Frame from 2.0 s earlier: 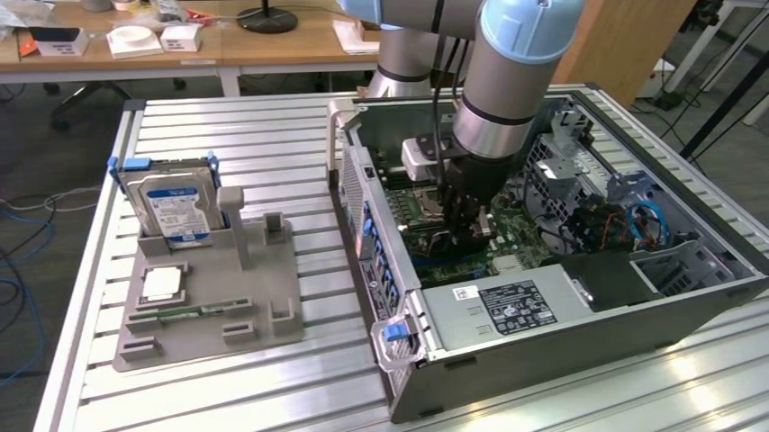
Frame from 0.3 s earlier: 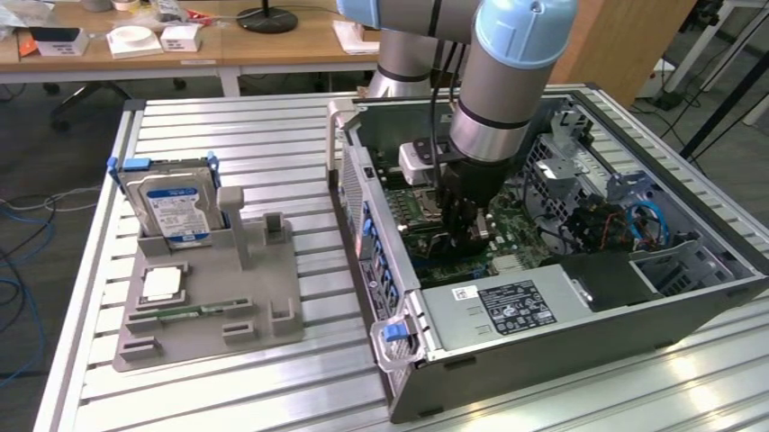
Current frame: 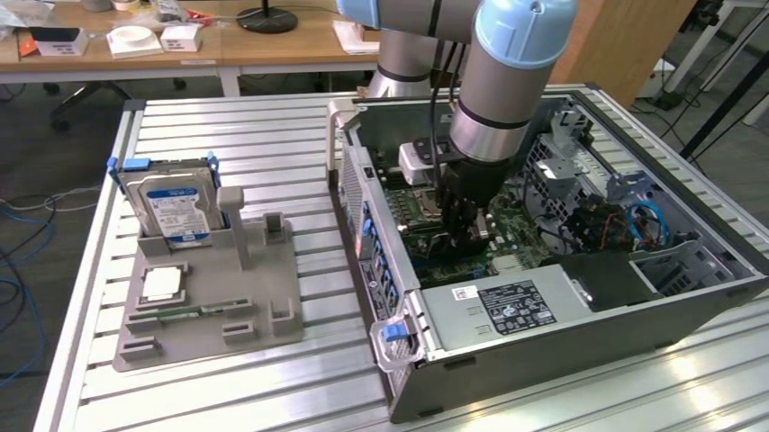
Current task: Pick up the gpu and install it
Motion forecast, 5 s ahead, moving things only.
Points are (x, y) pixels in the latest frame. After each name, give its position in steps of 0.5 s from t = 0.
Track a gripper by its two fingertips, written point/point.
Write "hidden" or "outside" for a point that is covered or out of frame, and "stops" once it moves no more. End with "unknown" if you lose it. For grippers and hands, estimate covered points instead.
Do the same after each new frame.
gripper: (443, 243)/(447, 252) (442, 240)/(448, 254) (441, 235)/(451, 259) (442, 228)/(454, 255) (445, 217)/(458, 244) (446, 220)/(456, 242) (449, 227)/(453, 236) stops

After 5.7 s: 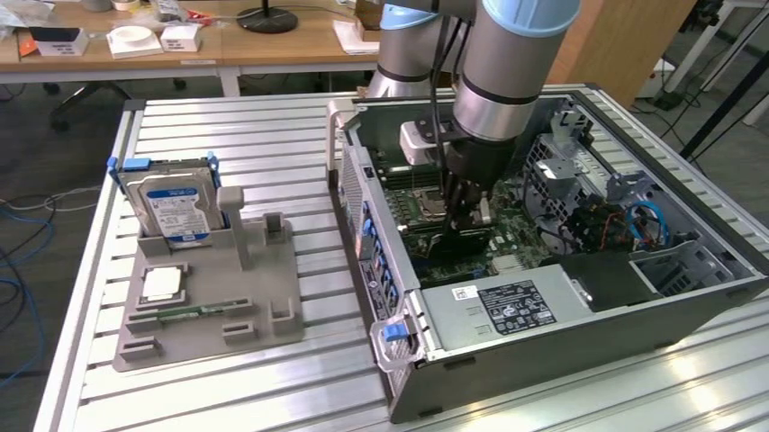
gripper: (449, 235)/(449, 235) (448, 235)/(448, 235) (447, 236)/(448, 236) (447, 235)/(448, 236) (449, 231)/(449, 231) (449, 230)/(449, 230) (440, 231)/(440, 232) (439, 231)/(439, 232) (434, 232)/(434, 232) (427, 232)/(427, 233) (421, 230)/(421, 231)

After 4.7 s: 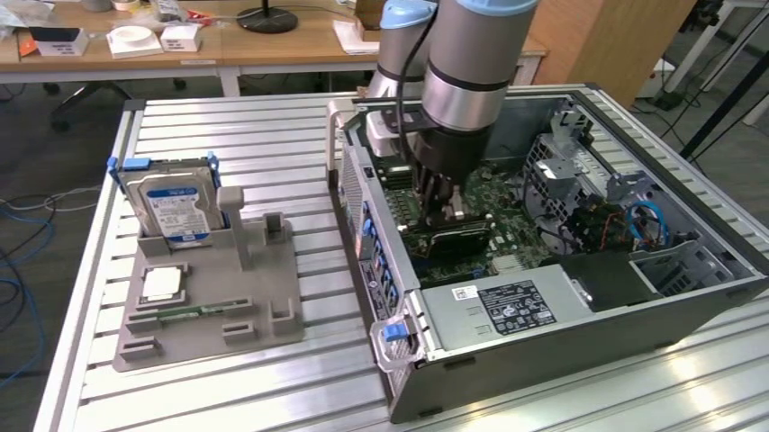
gripper: (425, 231)/(425, 232) (419, 230)/(419, 230) (415, 230)/(415, 230) (412, 230)/(412, 230) (412, 230)/(412, 230) stops

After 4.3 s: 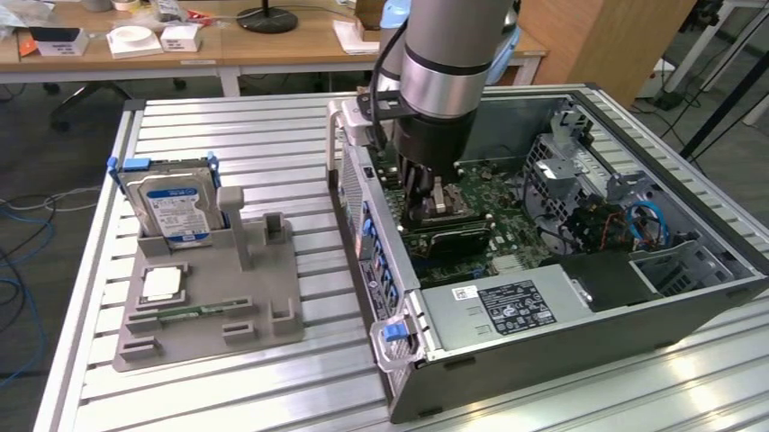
gripper: (409, 226)/(409, 226) (408, 226)/(408, 226) (404, 226)/(405, 227) (403, 226)/(403, 227) (399, 226)/(399, 227) (397, 227)/(397, 227) stops

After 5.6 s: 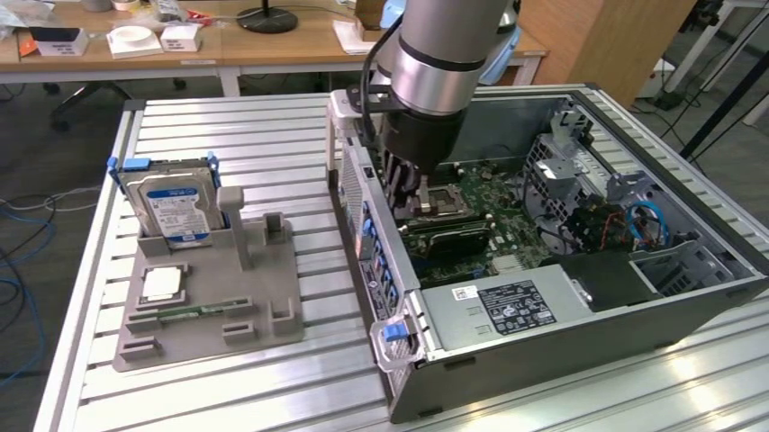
gripper: (391, 227)/(391, 227) (391, 228)/(391, 228) (391, 227)/(392, 228) (394, 226)/(394, 227) (398, 225)/(398, 225) (402, 224)/(402, 225) (406, 224)/(406, 224) (412, 223)/(413, 223) (419, 222)/(419, 222) (424, 221)/(424, 222) (427, 221)/(428, 221)

